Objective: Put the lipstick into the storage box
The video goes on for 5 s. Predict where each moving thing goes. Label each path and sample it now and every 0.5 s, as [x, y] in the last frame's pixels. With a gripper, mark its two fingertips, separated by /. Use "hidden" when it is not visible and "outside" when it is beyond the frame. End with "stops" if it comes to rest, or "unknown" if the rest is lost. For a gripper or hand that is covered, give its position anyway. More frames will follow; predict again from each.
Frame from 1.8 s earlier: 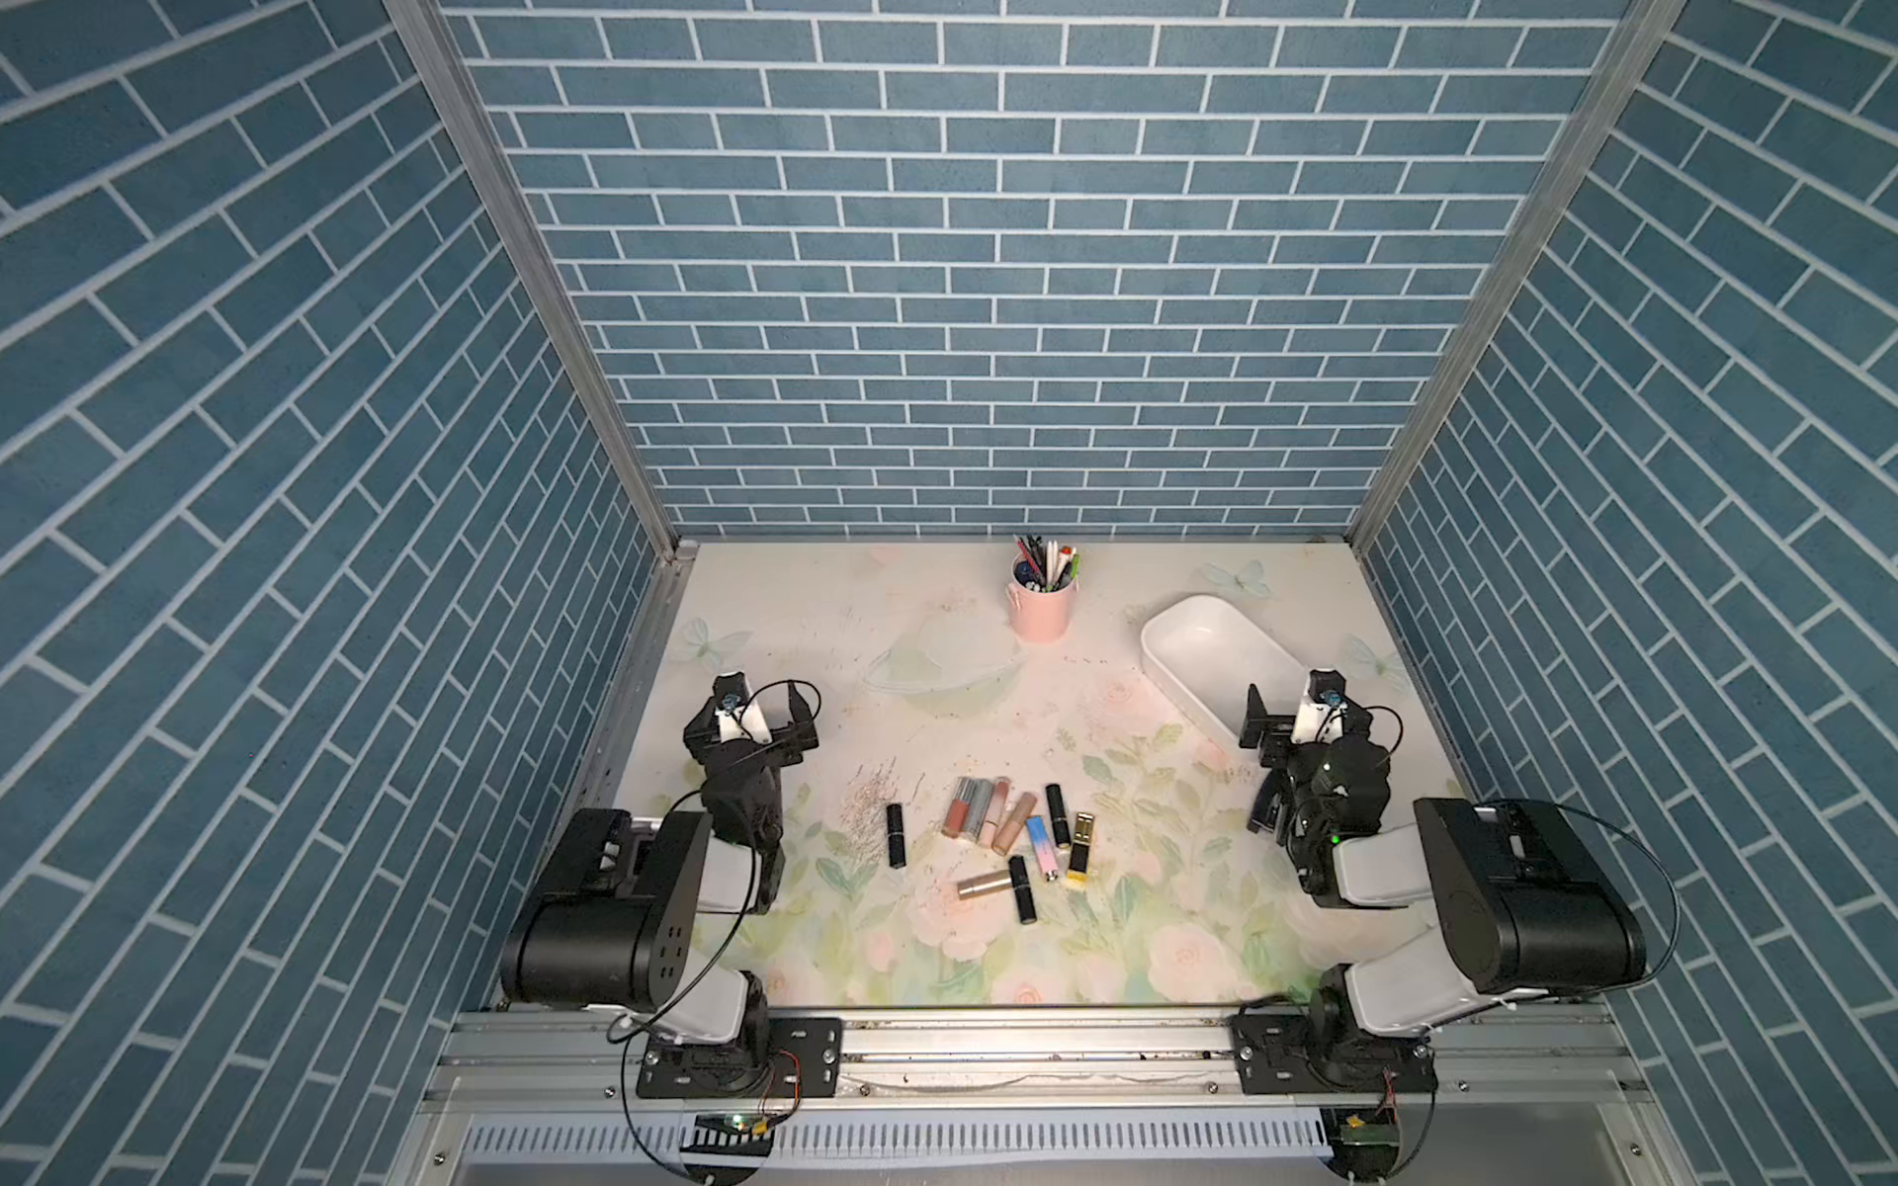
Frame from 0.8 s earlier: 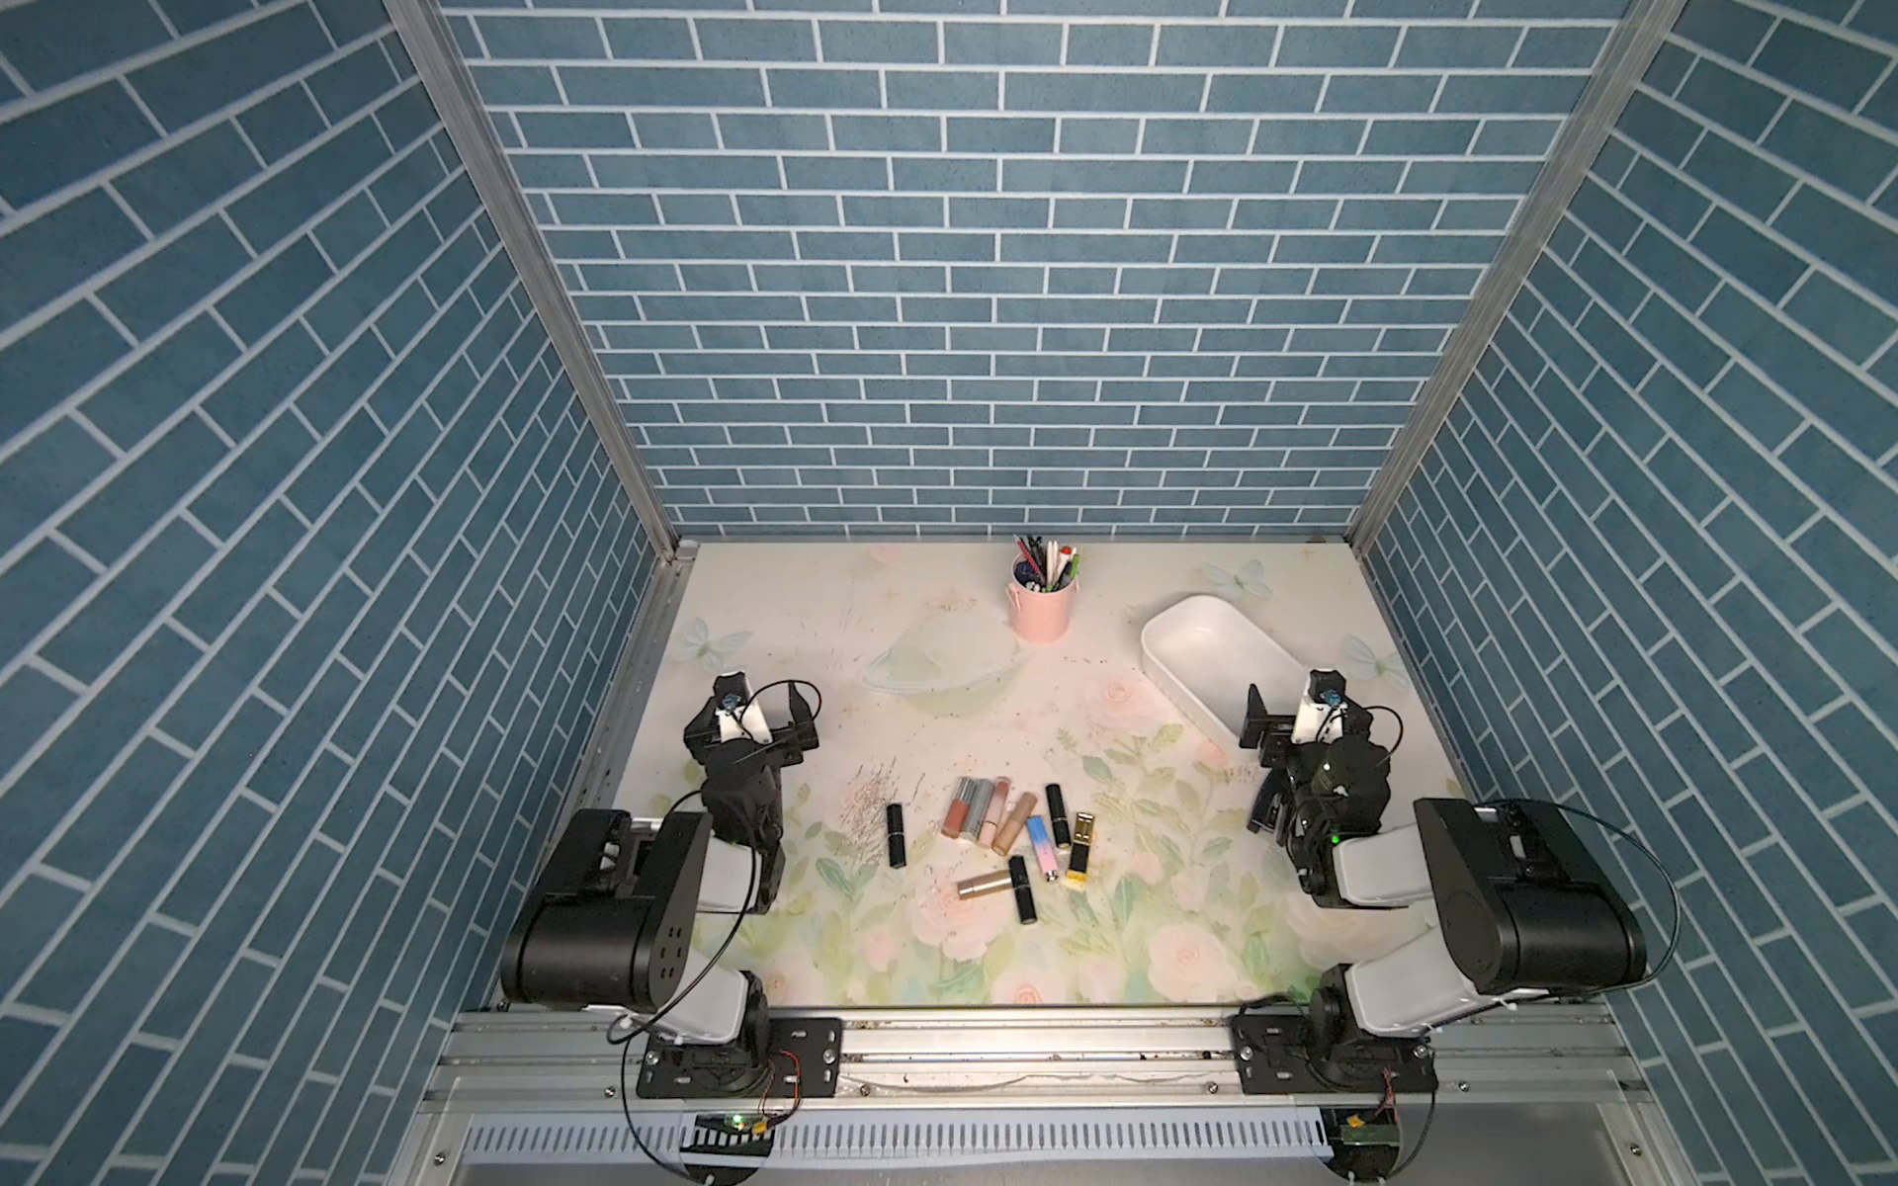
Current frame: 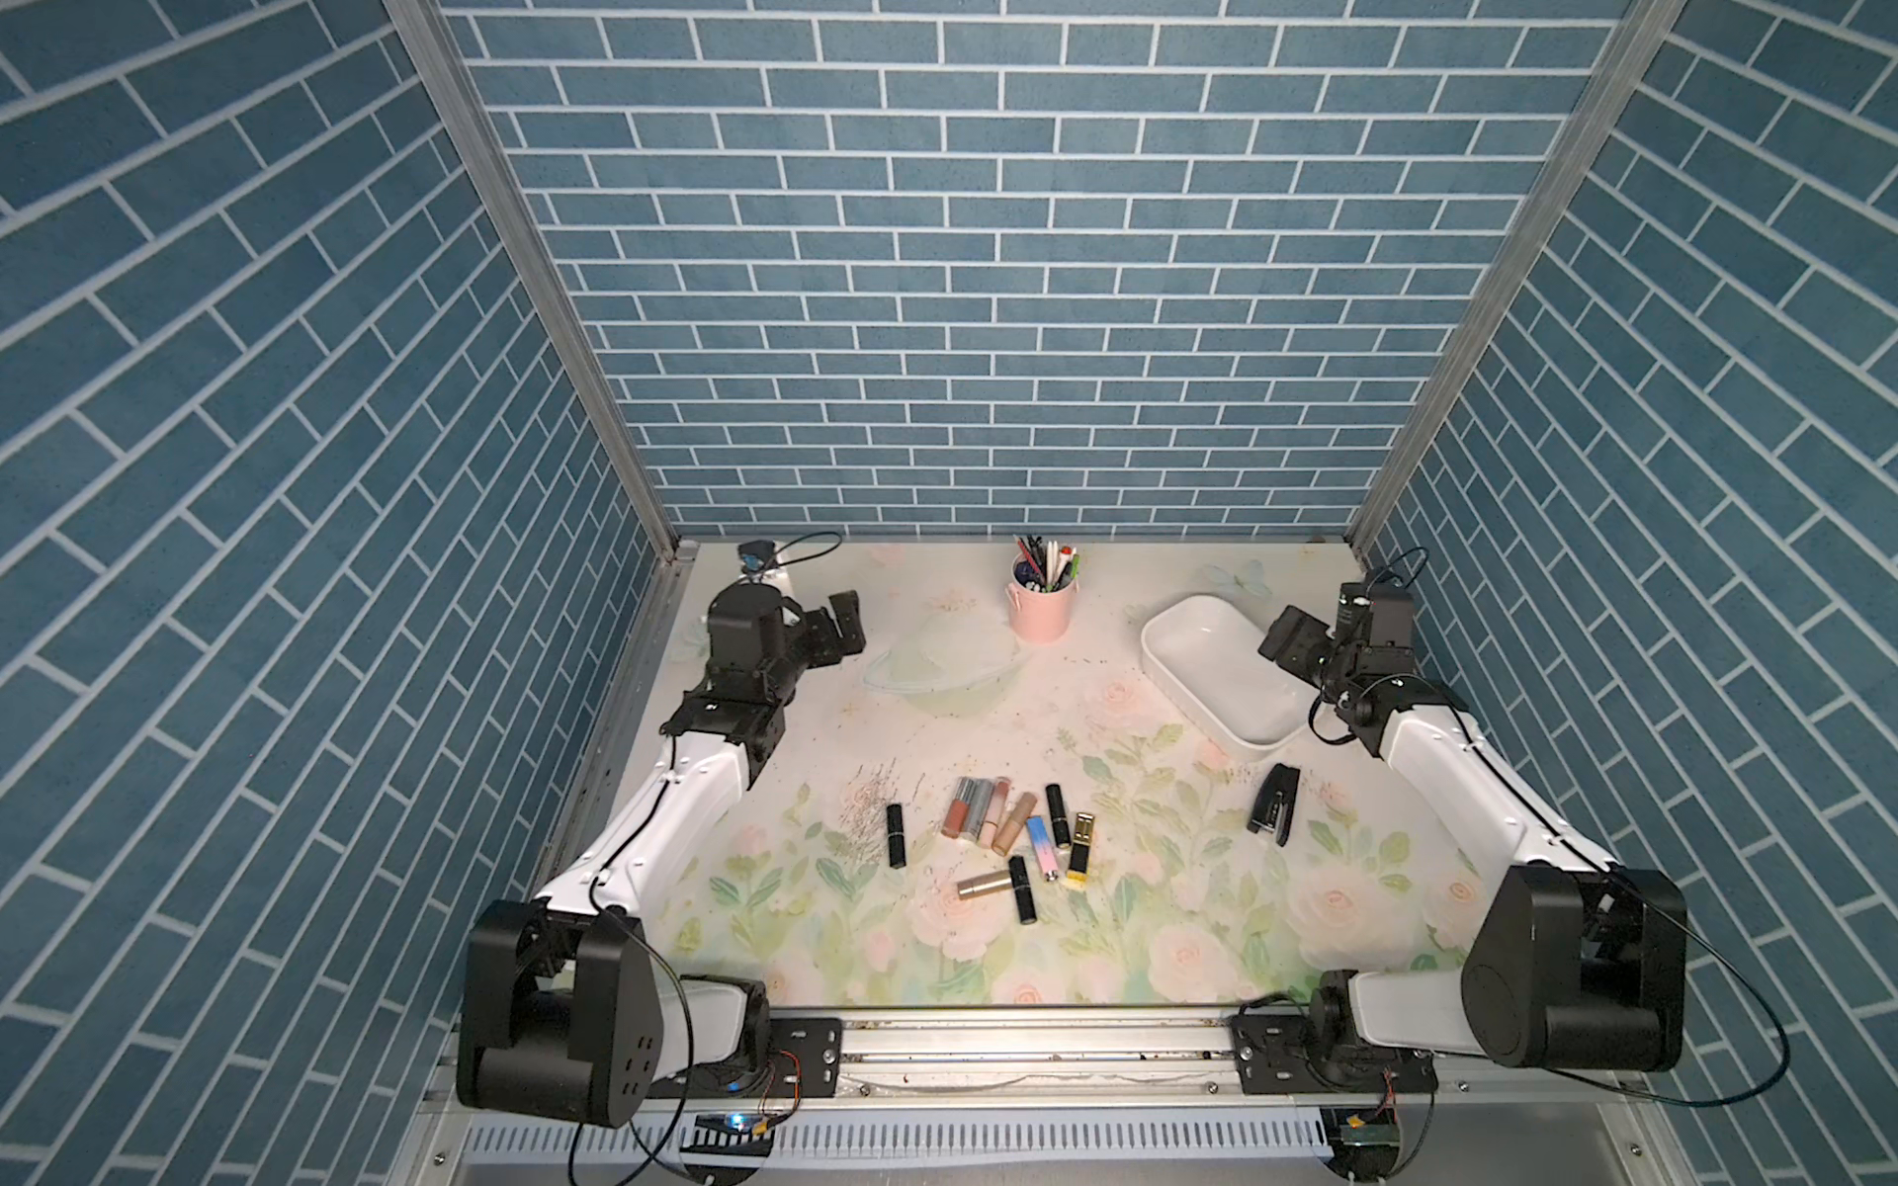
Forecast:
white storage box: [1231, 670] [1231, 670] [1231, 670] [1231, 670] [1231, 670] [1231, 676] [1228, 676] [1155, 626] [1079, 604] [1004, 632] [962, 670]
robot's left gripper: [788, 610]/[858, 597] [880, 659]/[946, 659] [876, 661]/[944, 661] [873, 664]/[941, 662] [875, 664]/[942, 662] [875, 673]/[943, 670] [875, 678]/[942, 676] [861, 671]/[931, 666] [836, 661]/[908, 654] [811, 669]/[886, 659] [795, 676]/[872, 663]
robot's right gripper: [1277, 627]/[1337, 661] [1301, 689]/[1341, 729] [1286, 708]/[1316, 740] [1282, 718]/[1306, 744] [1282, 727]/[1301, 748] [1284, 732]/[1294, 743] [1285, 736]/[1289, 740] [1247, 656]/[1250, 659] [1158, 609]/[1163, 609] [1080, 634]/[1084, 634] [1036, 670]/[1040, 670]

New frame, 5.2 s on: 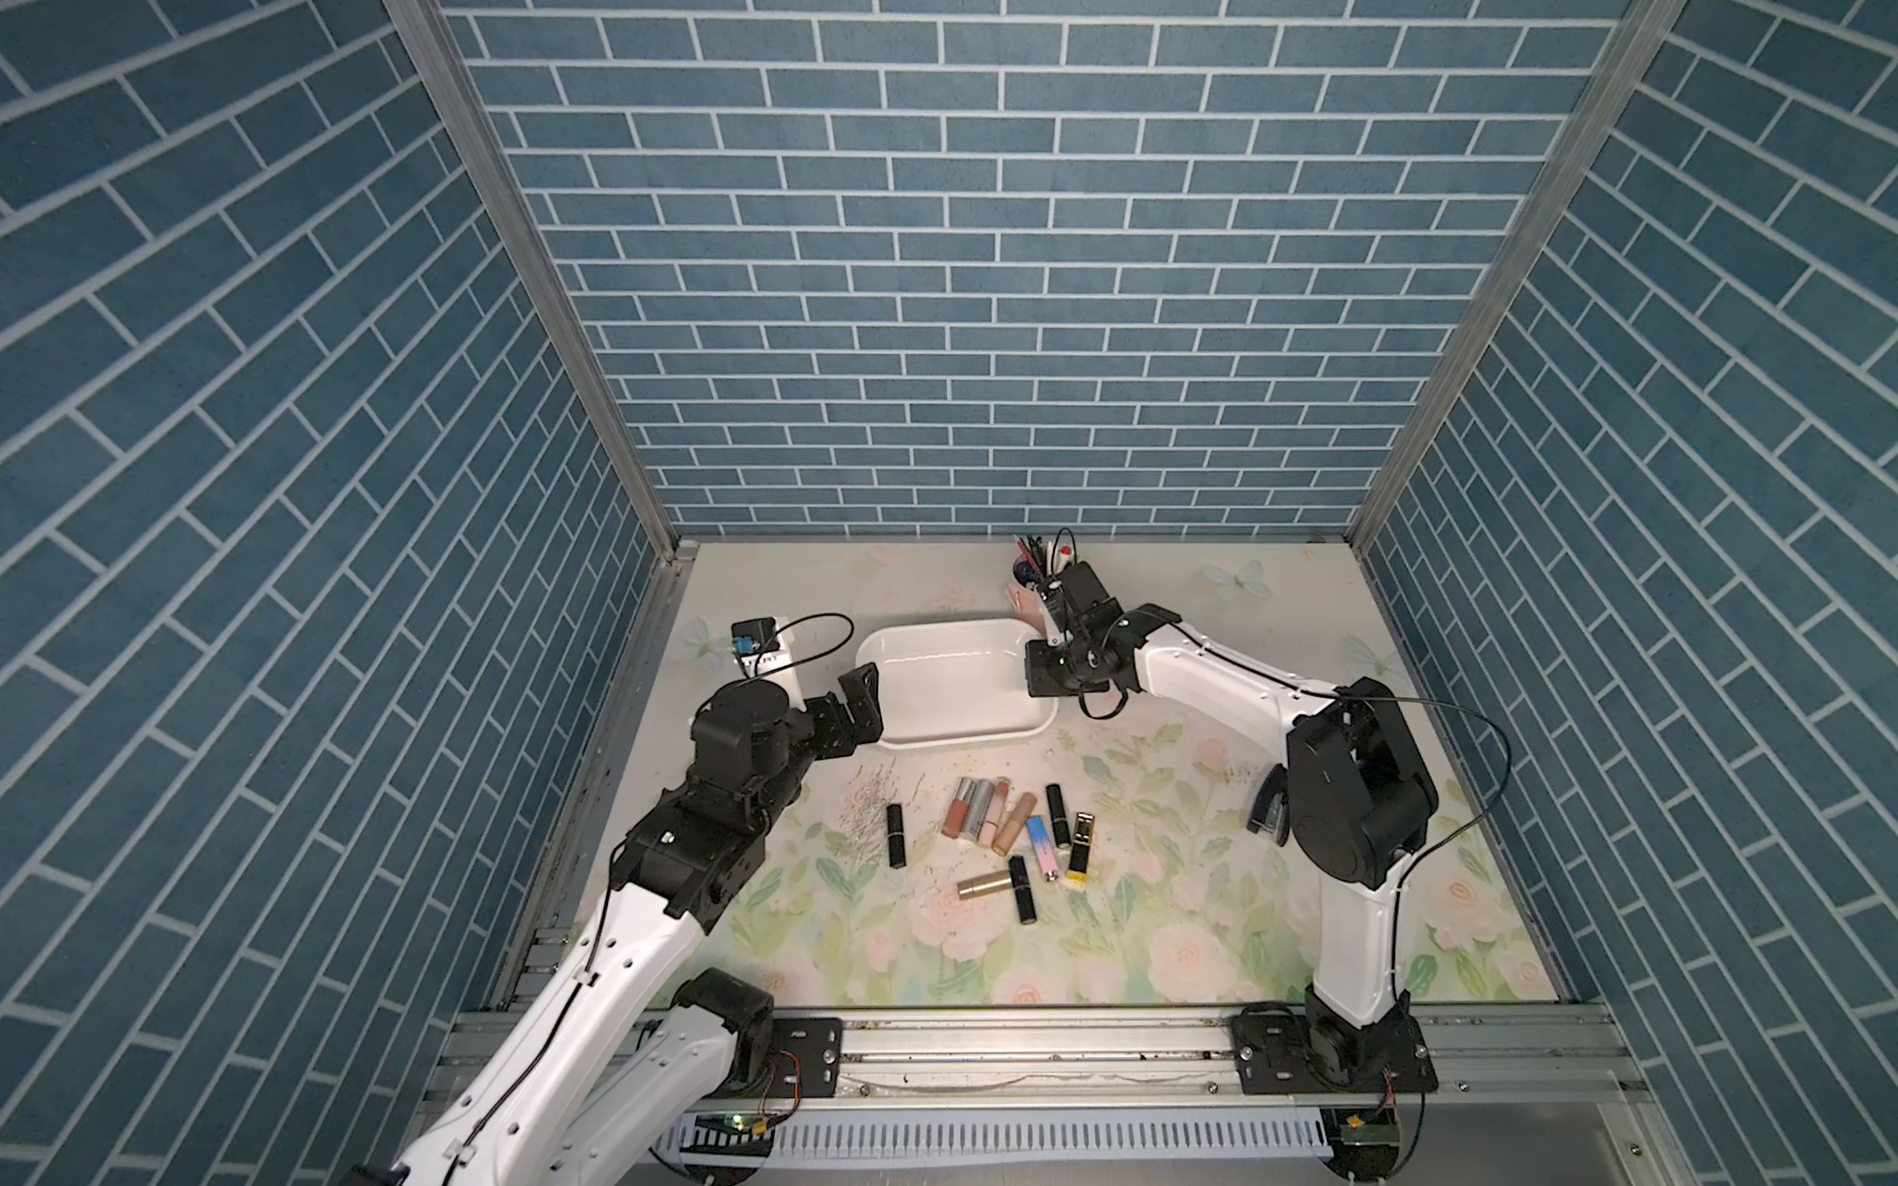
robot's left gripper: [799, 682]/[876, 670] [809, 697]/[884, 686] [817, 703]/[891, 692] [821, 704]/[893, 693] [840, 705]/[909, 699] [860, 715]/[927, 708] [883, 751]/[951, 747] [873, 757]/[941, 752] stops
robot's right gripper: [1035, 677]/[1039, 677] [1041, 689]/[1045, 690] [1056, 711]/[1060, 711] [1052, 712]/[1074, 714] [1066, 695]/[1107, 698] [1098, 740]/[1140, 738] [1083, 814]/[1131, 810] [1062, 849]/[1110, 840] [1065, 855]/[1107, 847] [1079, 853]/[1098, 849] [1086, 843]/[1103, 840]

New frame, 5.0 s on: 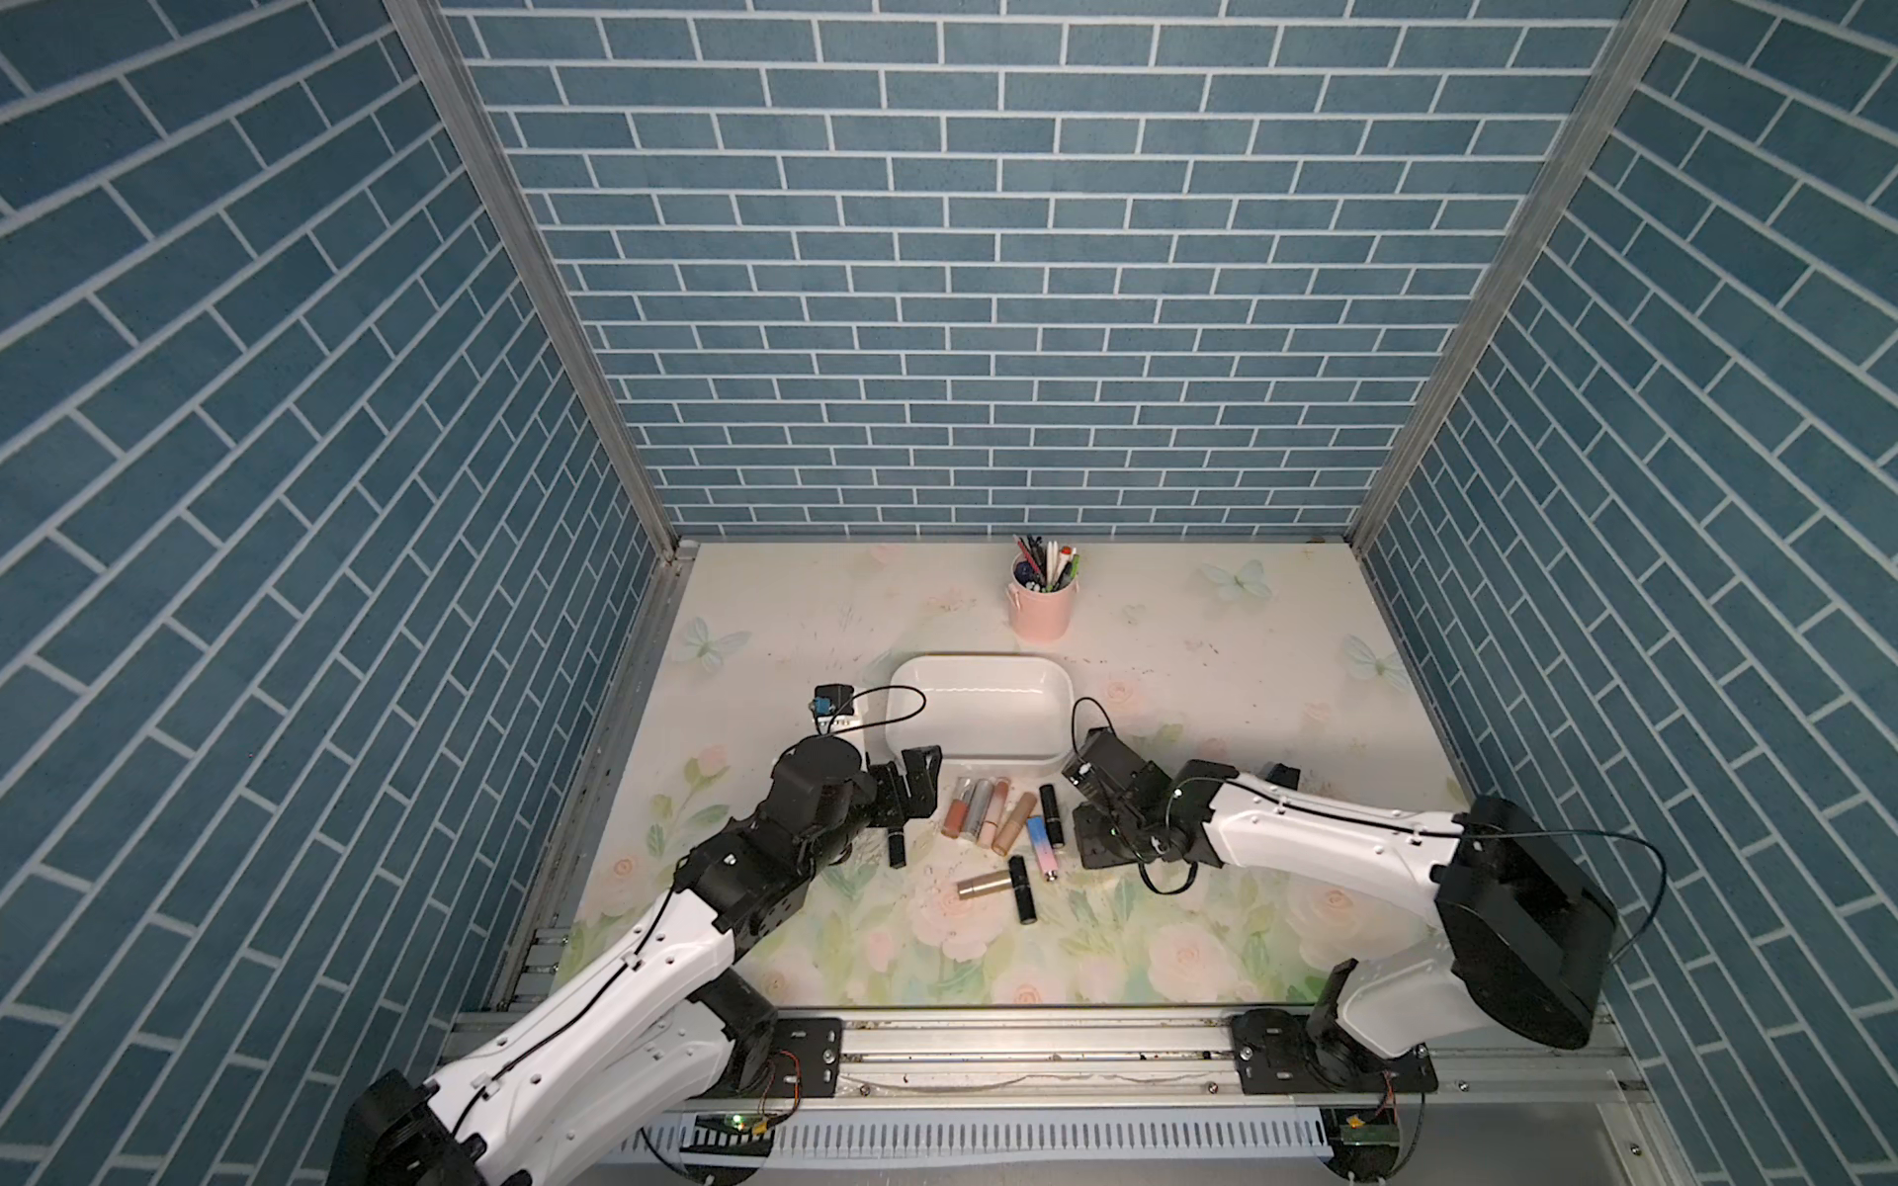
black and gold lipstick: [1085, 836] [1083, 744] [1013, 694] [969, 695] [946, 704] [940, 715] stops
robot's left gripper: [871, 757]/[940, 753] [912, 705]/[978, 711] [869, 691]/[931, 687] [822, 714]/[892, 704] [819, 722]/[890, 712] [817, 730]/[887, 721] [818, 732]/[888, 722] [820, 734]/[890, 723] [822, 734]/[892, 724] [837, 756]/[905, 744] [852, 816]/[913, 803]
robot's right gripper: [1086, 840]/[1104, 837] [1073, 746]/[1088, 747] [1006, 697]/[1017, 699] [958, 695]/[969, 698] [936, 711]/[948, 714] [930, 719]/[943, 723] [921, 712]/[934, 716] [916, 710]/[937, 717] [917, 705]/[939, 712] [948, 676]/[972, 679] [998, 726]/[1024, 722]

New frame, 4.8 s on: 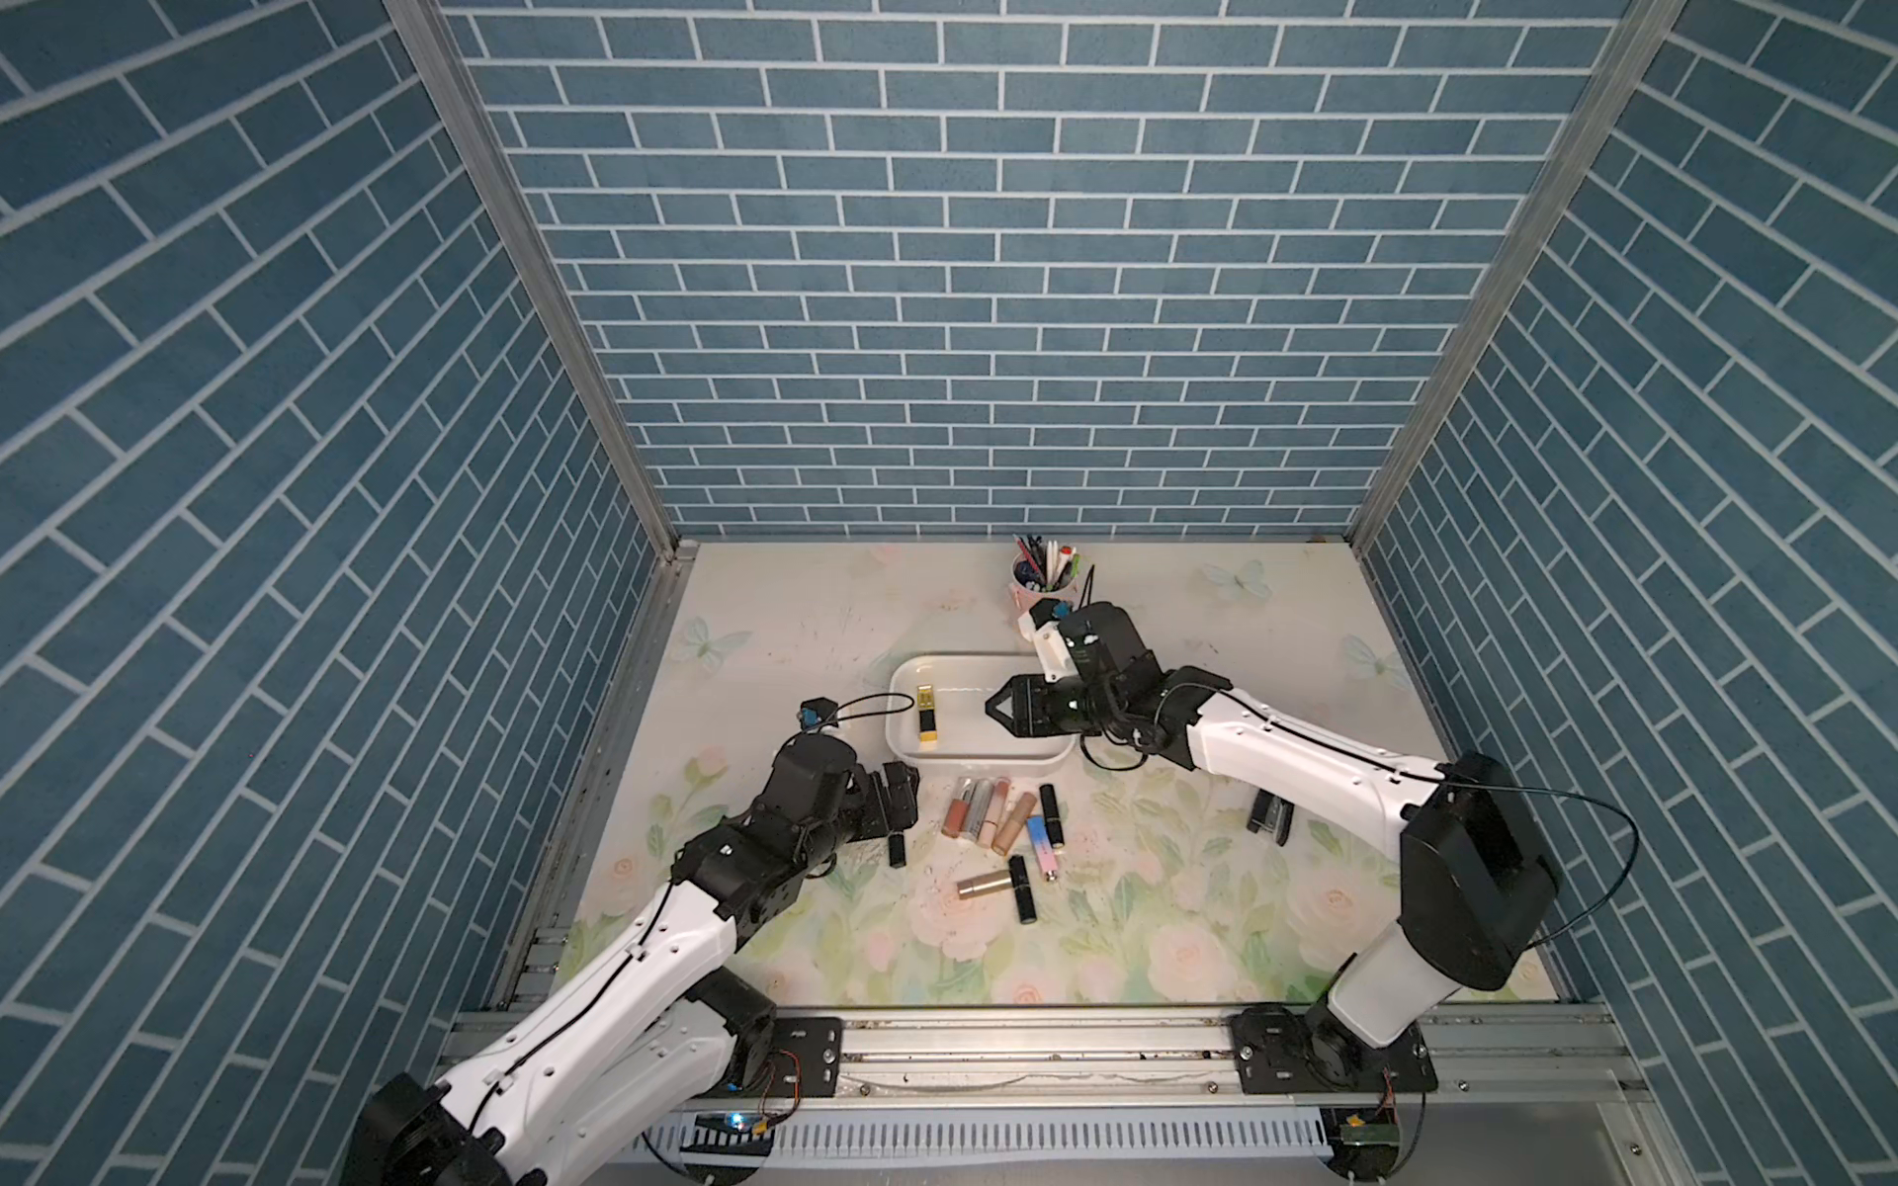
black lipstick: [896, 833] [896, 833] [896, 833] [896, 833] [895, 834] [896, 831] [923, 770] [964, 706] [974, 688] stops
robot's left gripper: [849, 789]/[917, 777] [855, 836]/[908, 826] [871, 820]/[915, 815] [875, 829]/[912, 827] [882, 831]/[907, 831] [887, 830]/[903, 830] [922, 758]/[938, 757] [962, 694]/[976, 694] [976, 674]/[988, 674] stops
robot's right gripper: [986, 709]/[1011, 707] [1006, 749]/[1032, 745] [1011, 758]/[1036, 754] [1011, 758]/[1036, 754] [1011, 760]/[1036, 756] [1011, 761]/[1035, 758] [1016, 739]/[1040, 737] [999, 725]/[1011, 715] [989, 737]/[991, 721] [978, 742]/[978, 728] [971, 728]/[972, 718]

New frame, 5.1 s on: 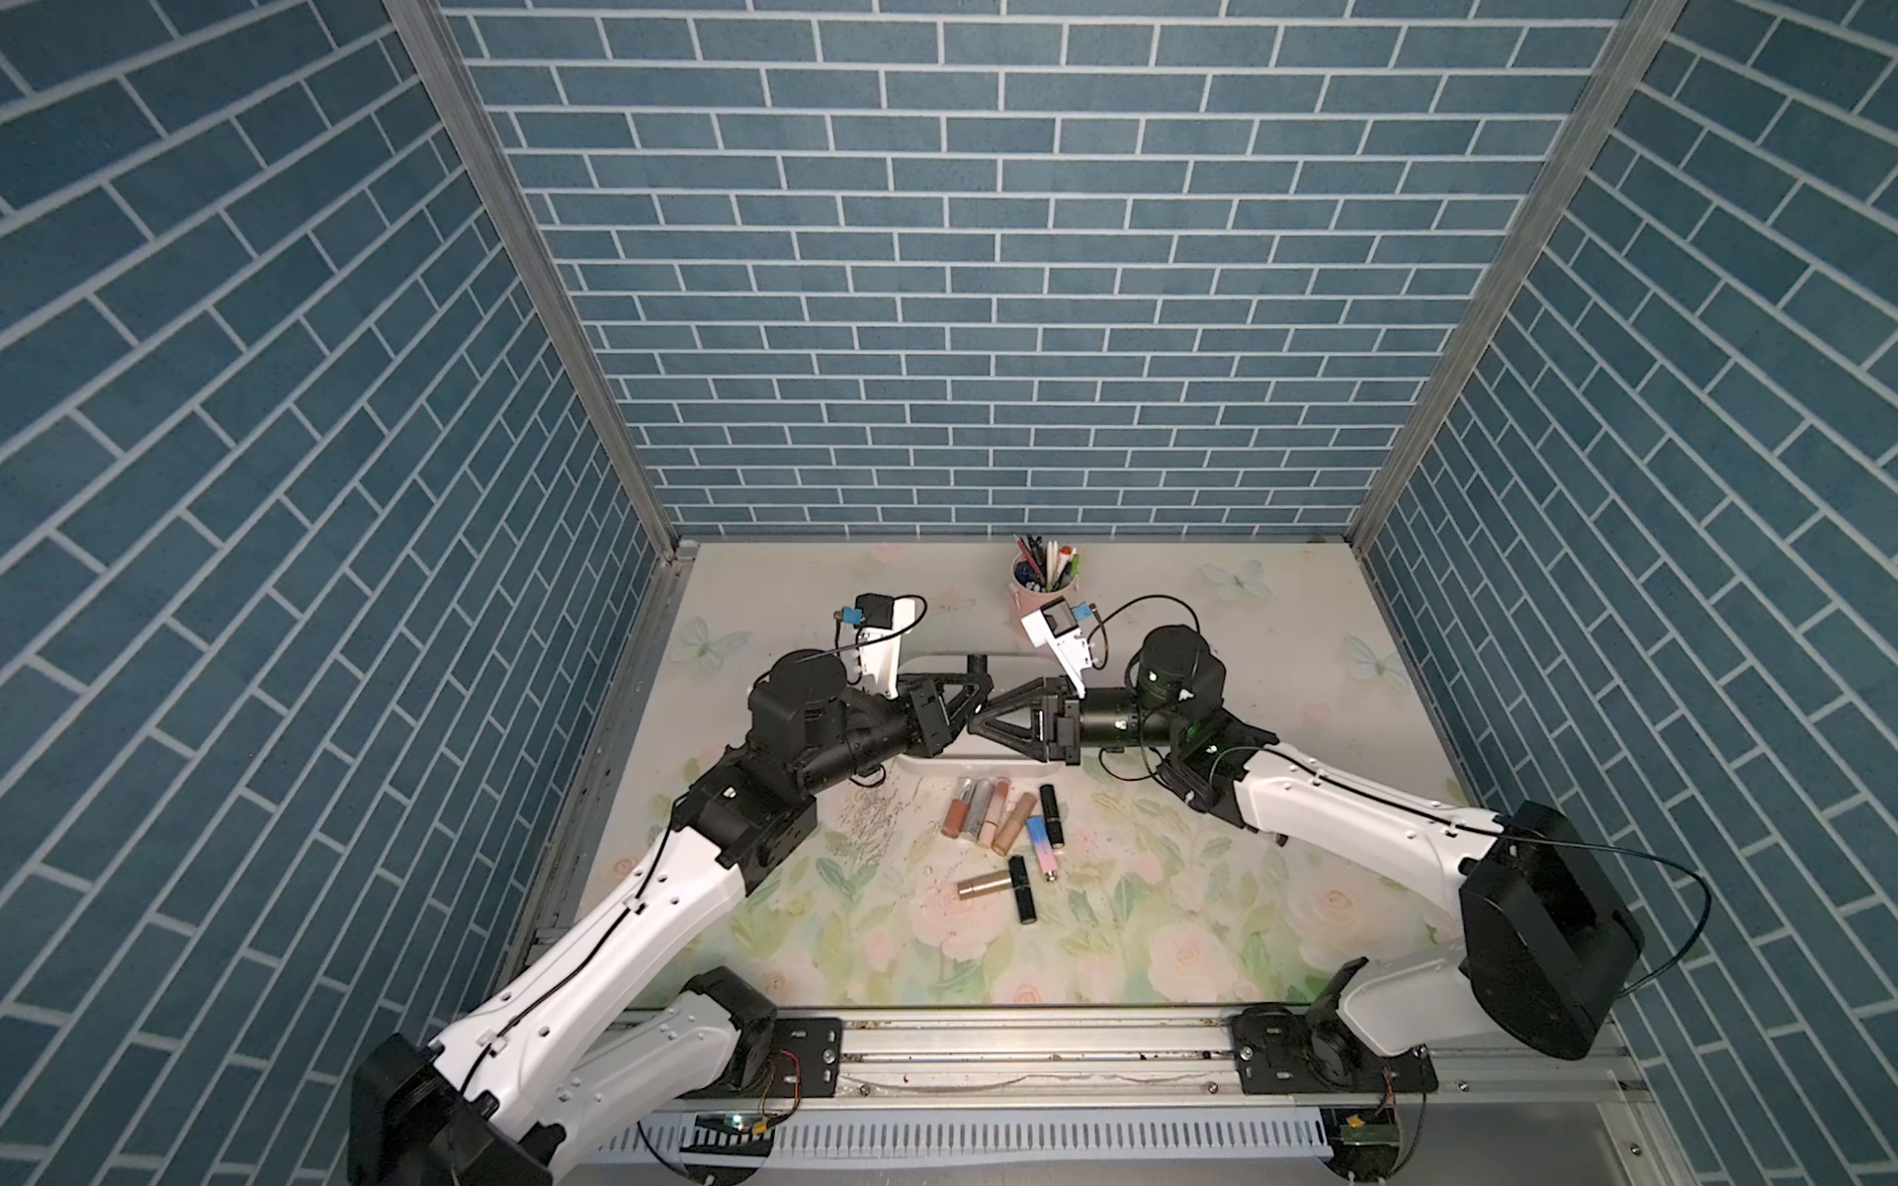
black lipstick: [979, 691] [984, 688] [989, 684] [991, 685] [979, 694] [966, 699] [948, 707] stops
robot's left gripper: [978, 682]/[990, 682] [968, 682]/[996, 682] [924, 672]/[984, 668] [847, 688]/[920, 677] [833, 709]/[909, 698] [829, 718]/[905, 707] [826, 724]/[902, 712] [846, 739]/[919, 729] [879, 752]/[946, 744] [897, 794]/[959, 789] [901, 802]/[963, 798]
robot's right gripper: [969, 724]/[971, 717] [968, 717]/[969, 713] [982, 697]/[986, 695] [981, 709]/[991, 711] [969, 711]/[978, 714] [953, 717]/[963, 719] [944, 715]/[963, 720] [941, 673]/[966, 679] [1016, 712]/[1054, 710] [1062, 806]/[1095, 799] [1049, 816]/[1076, 809]

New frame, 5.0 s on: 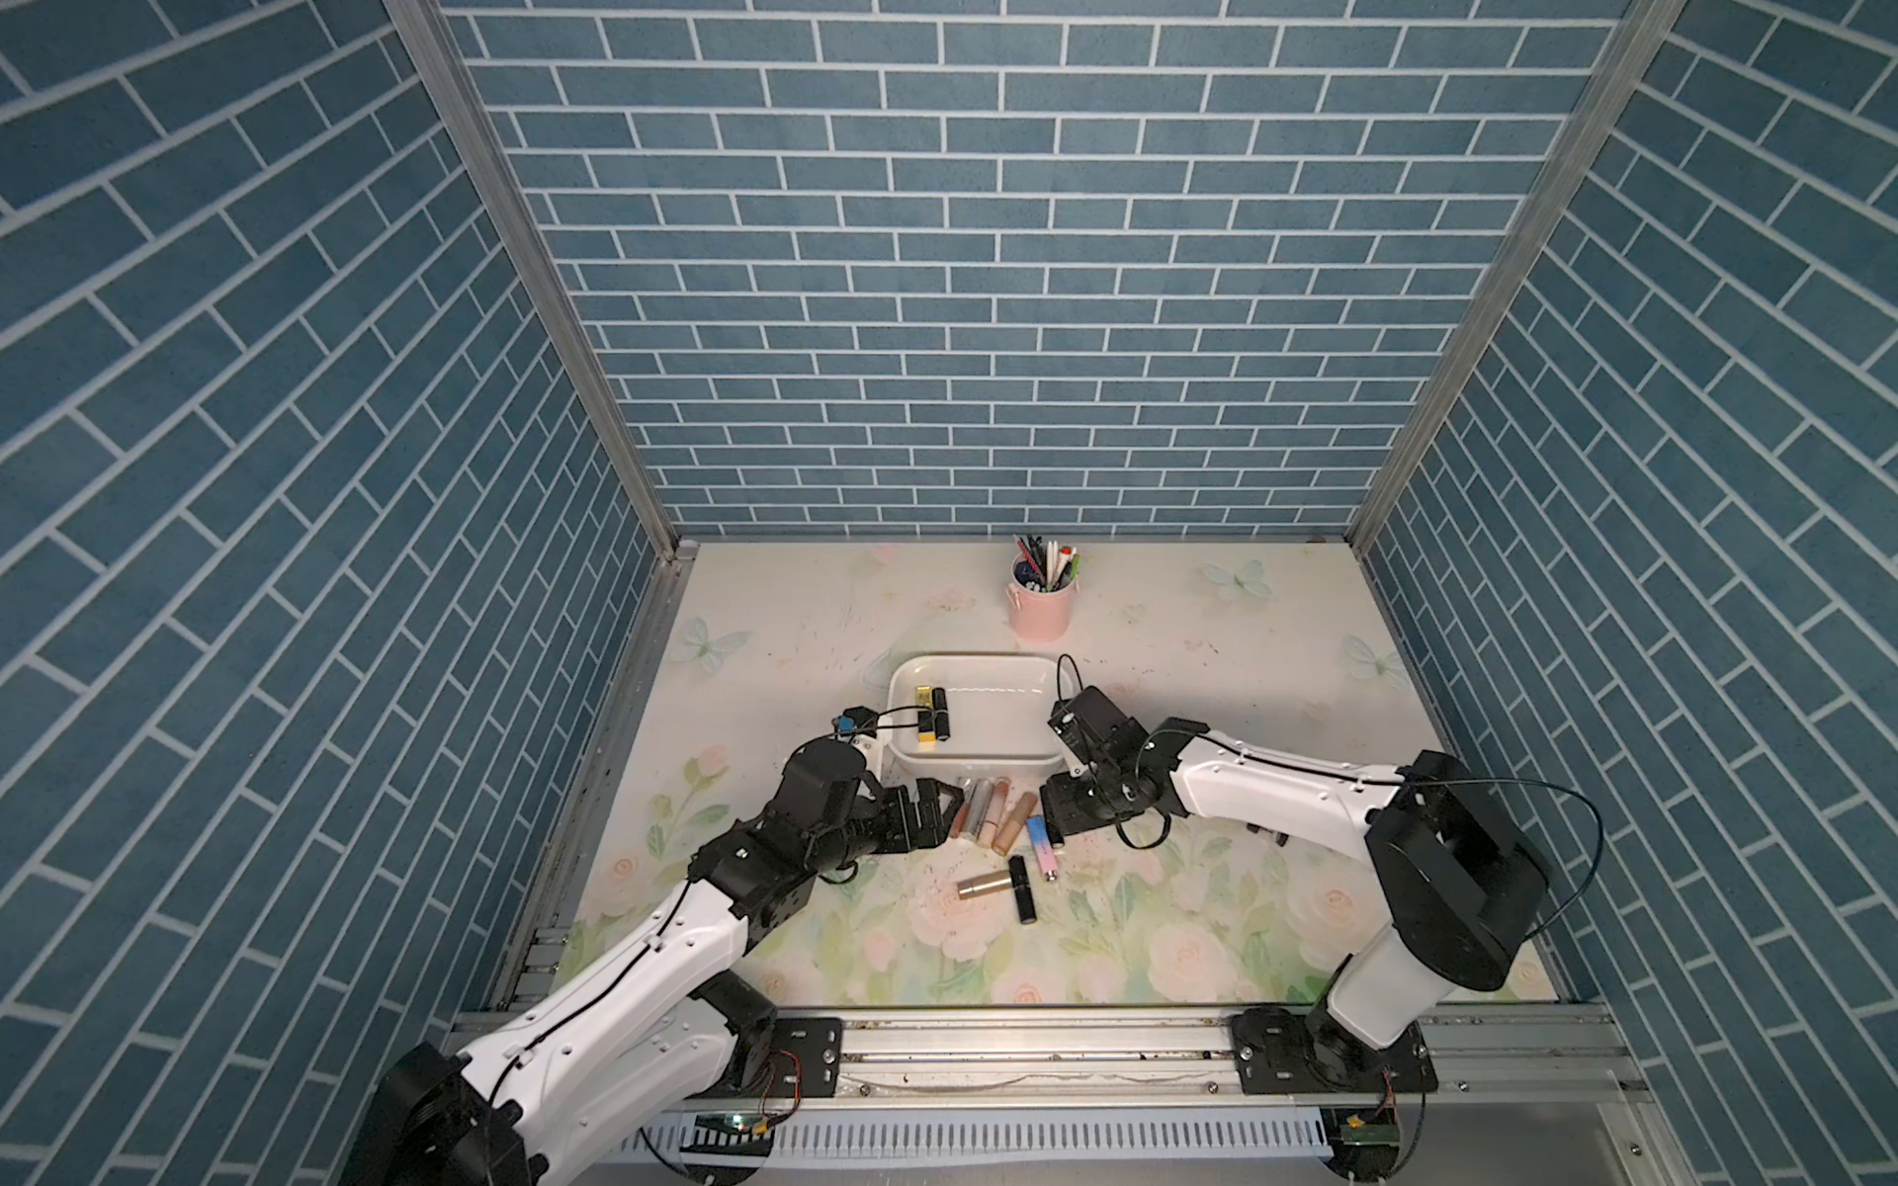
black lipstick: [1050, 812] [1053, 812] [1055, 812] [1065, 812] [1098, 779] [1071, 719] [1017, 675] [983, 668] [963, 672] [955, 687] [958, 700]
robot's left gripper: [901, 802]/[963, 798] [901, 804]/[963, 800] [900, 804]/[962, 800] [900, 804]/[963, 800] [911, 783]/[973, 778] [909, 739]/[972, 734] [853, 719]/[926, 705] [849, 723]/[923, 710] [845, 731]/[917, 718] stops
robot's right gripper: [1049, 816]/[1076, 809] [1042, 814]/[1066, 808] [1044, 814]/[1065, 809] [1056, 815]/[1070, 812] [1096, 790]/[1110, 788] [1064, 709]/[1074, 710] [1004, 662]/[1013, 665] [976, 662]/[984, 666] [952, 670]/[961, 673] [947, 685]/[956, 689] [945, 690]/[961, 695]

